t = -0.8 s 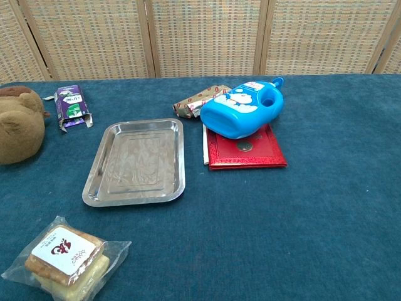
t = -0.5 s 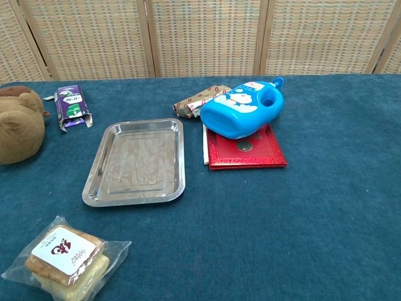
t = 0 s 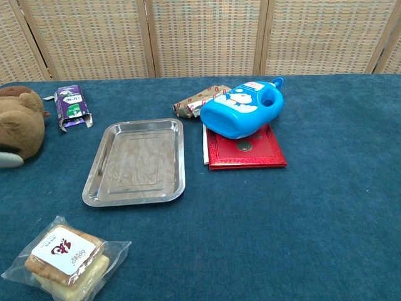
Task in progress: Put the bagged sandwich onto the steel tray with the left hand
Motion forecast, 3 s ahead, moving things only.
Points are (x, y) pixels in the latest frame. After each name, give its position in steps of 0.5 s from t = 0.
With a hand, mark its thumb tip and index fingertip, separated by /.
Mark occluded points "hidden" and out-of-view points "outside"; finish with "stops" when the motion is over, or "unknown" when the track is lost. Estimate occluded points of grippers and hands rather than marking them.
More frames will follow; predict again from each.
bagged sandwich: (67, 262) (60, 265) (59, 230) (92, 166) (123, 158) (130, 164) (130, 164)
left robot hand: (0, 213)/(22, 162) (18, 263)/(58, 211) (36, 252)/(78, 202) (77, 181)/(102, 139) (110, 168)/(136, 119) outside outside

